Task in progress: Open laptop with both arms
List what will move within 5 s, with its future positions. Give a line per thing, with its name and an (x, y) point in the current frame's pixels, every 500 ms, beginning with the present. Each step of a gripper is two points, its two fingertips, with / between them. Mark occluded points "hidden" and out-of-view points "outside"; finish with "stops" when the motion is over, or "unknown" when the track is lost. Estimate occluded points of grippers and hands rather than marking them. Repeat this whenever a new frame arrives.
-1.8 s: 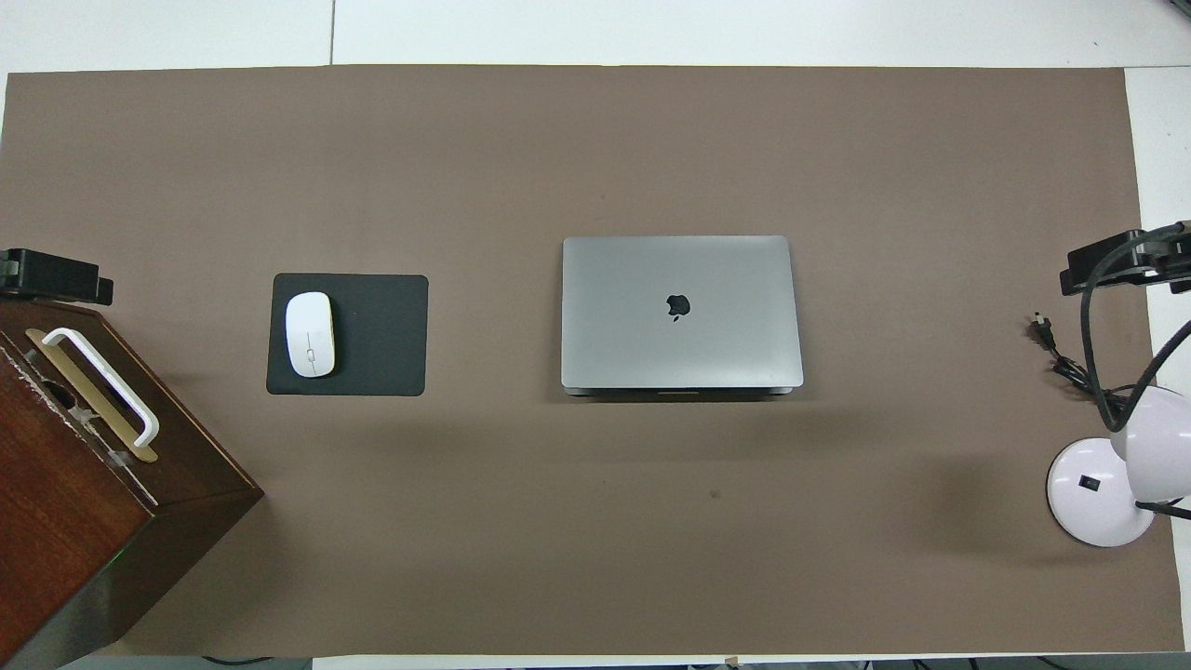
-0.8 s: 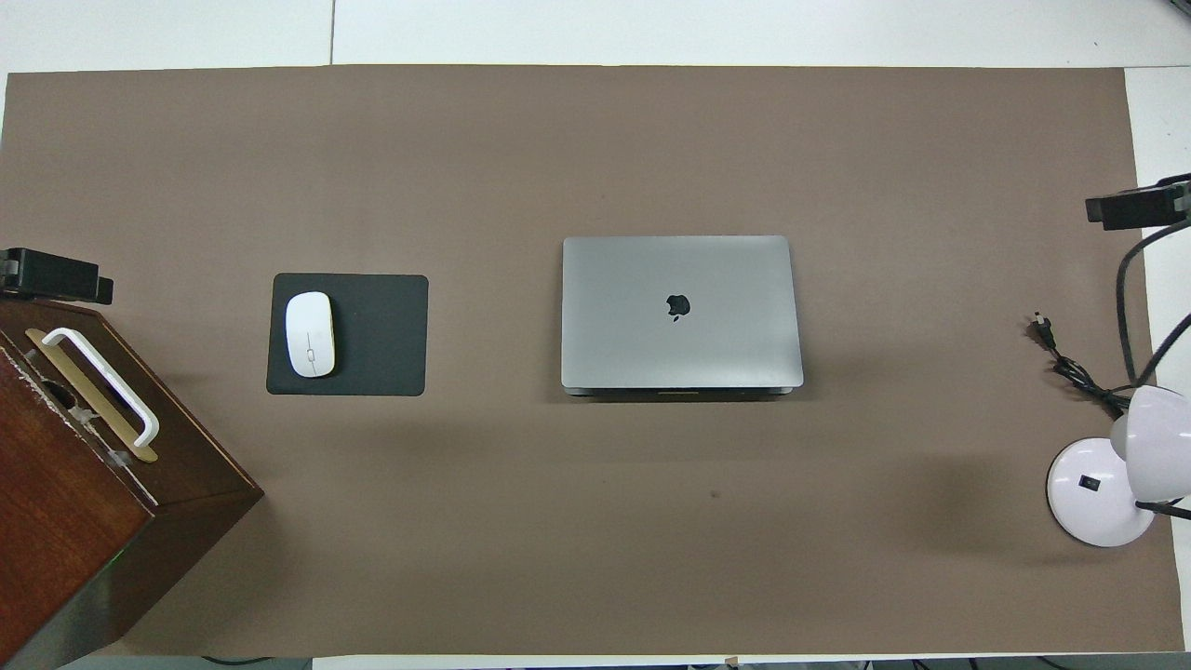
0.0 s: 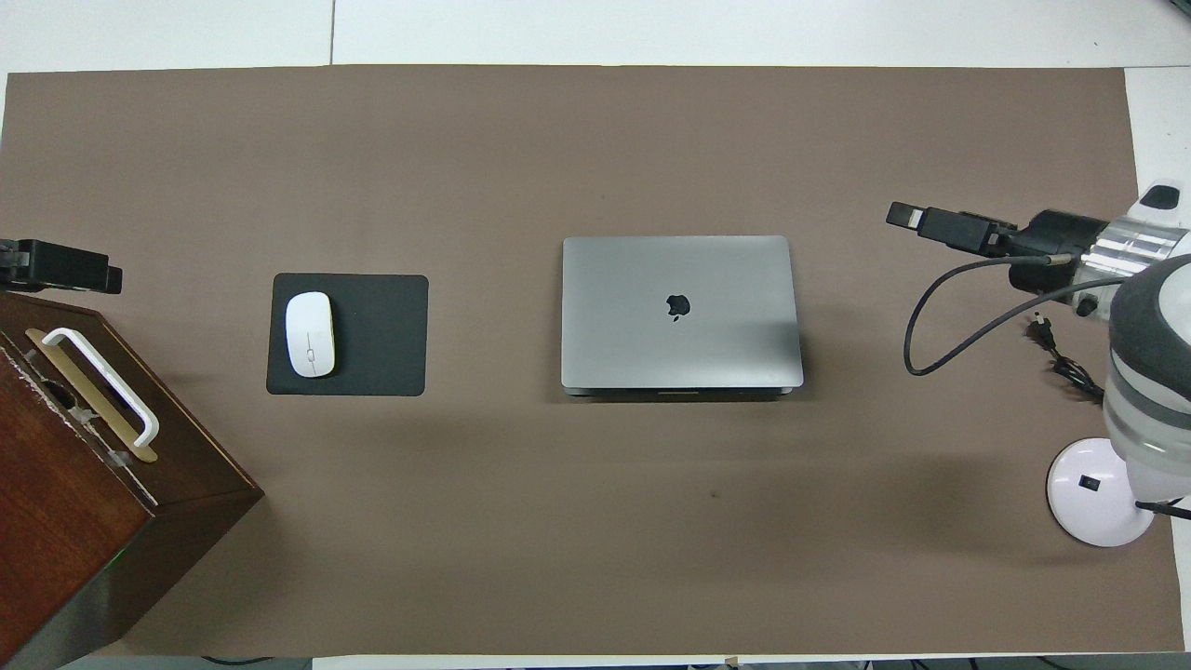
robot's left gripper: (108, 278)/(4, 277) (90, 266)/(30, 265) (84, 253)/(83, 253) (187, 247)/(186, 247) (251, 283)/(250, 282) (321, 304)/(320, 304) (425, 343)/(424, 343) (490, 371)/(489, 370) (519, 381)/(518, 380) (547, 385)/(546, 385) (558, 379)/(557, 379)
robot's right gripper: (927, 223)/(888, 213) (851, 272)/(824, 243) (787, 331)/(754, 301) (818, 350)/(787, 317) (840, 356)/(805, 326) (830, 351)/(795, 321) (810, 345)/(773, 316) (799, 353)/(766, 319) stops

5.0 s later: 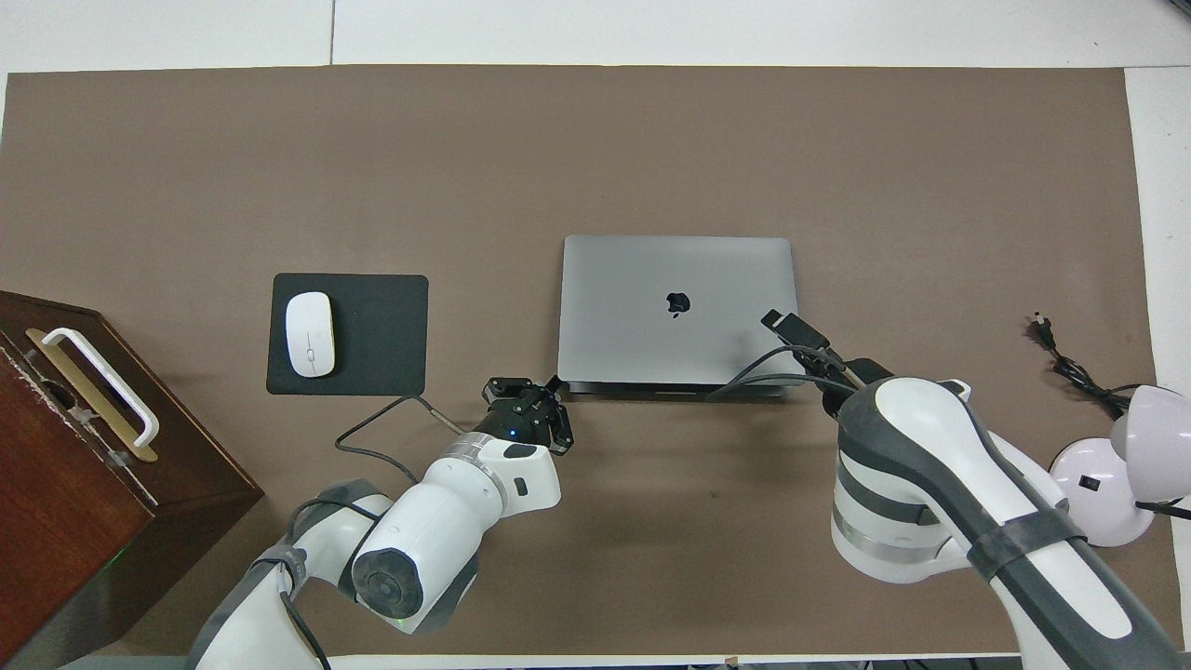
silver laptop: (681, 316) (681, 316) (681, 316) (681, 314) (681, 314) (681, 313) (683, 299) (685, 279) (685, 267) (685, 260) (685, 255)
robot's right gripper: (796, 354)/(768, 317) (786, 351)/(757, 314) (782, 344)/(754, 306) (778, 329)/(751, 291) (780, 294)/(754, 253) (733, 255)/(705, 214) (726, 225)/(699, 182) (715, 192)/(688, 147) (722, 168)/(696, 121) (706, 164)/(698, 103) (699, 149)/(694, 84)

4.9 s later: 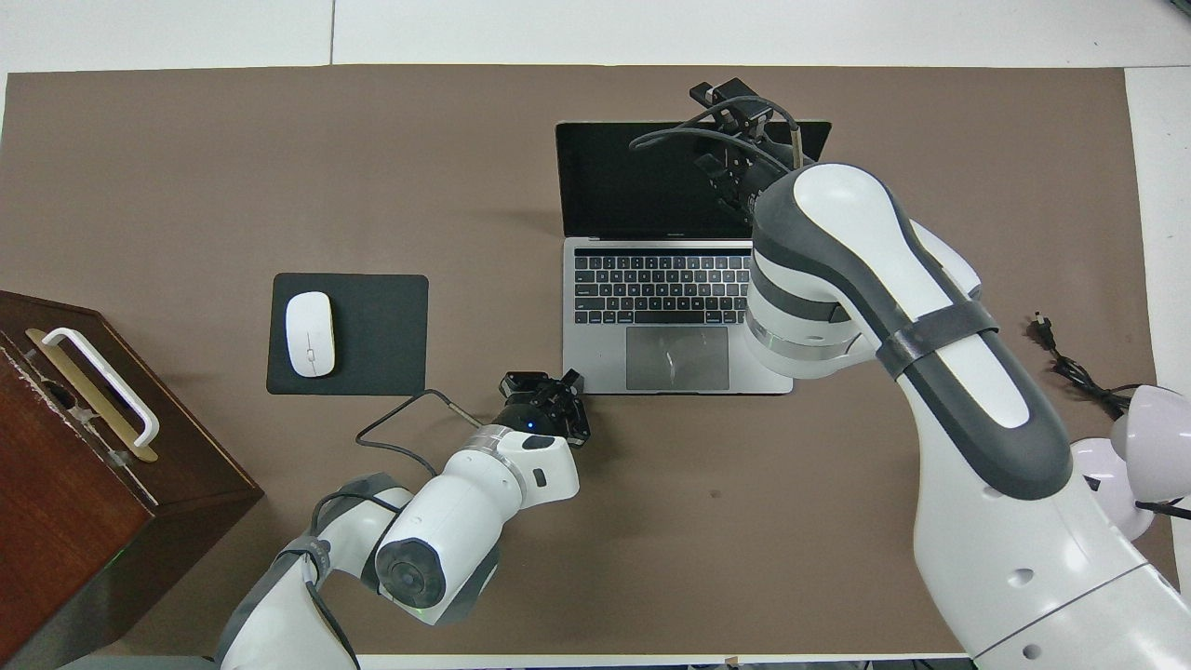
robot's left gripper: (573, 373)/(573, 372) (574, 366)/(573, 366) (573, 366)/(573, 365) (575, 353)/(575, 353) (552, 348)/(551, 347) (510, 340)/(509, 340) (438, 321)/(422, 316) (367, 323)/(332, 315) (279, 316)/(193, 308) (159, 293)/(70, 301) (79, 270)/outside
robot's right gripper: (701, 155)/(697, 90) (689, 141)/(683, 76) (625, 147)/(608, 82) (670, 64)/(625, 14) (791, 37)/(733, 11) (949, 54)/(867, 56) (1010, 171)/(920, 164) (1067, 209)/(968, 205) (1162, 210)/(1047, 207) (1187, 216)/(1071, 210) outside/(1087, 227)

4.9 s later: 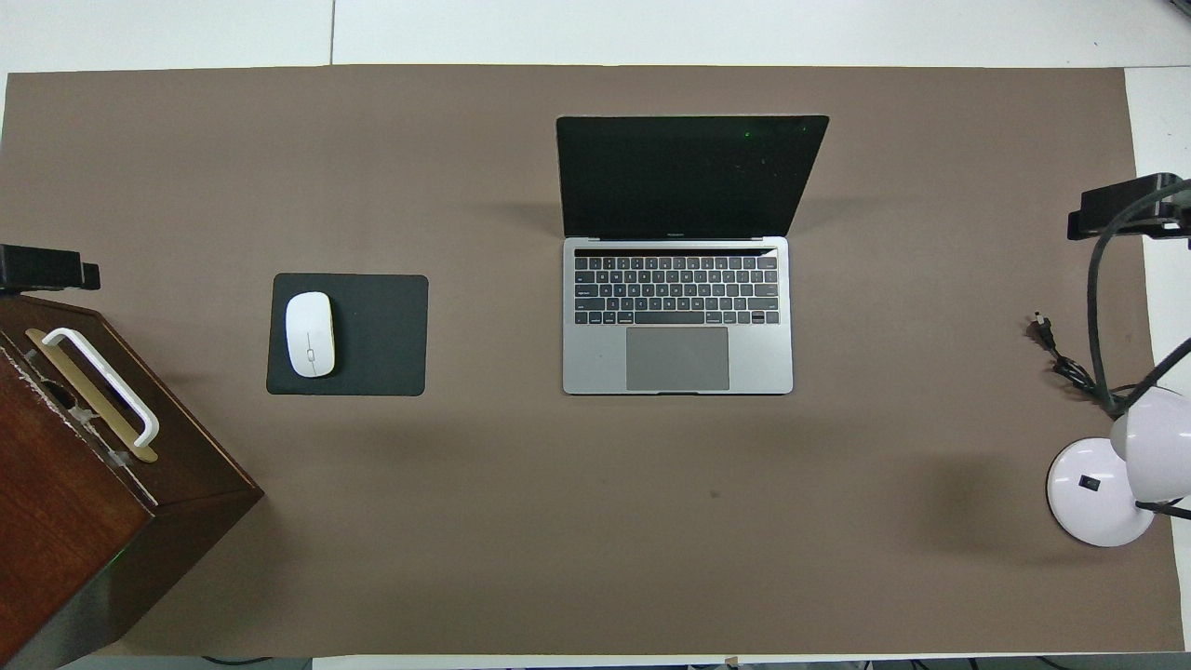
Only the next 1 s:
robot's right gripper: outside/(1081, 224) outside/(1094, 234) outside/(1089, 269)

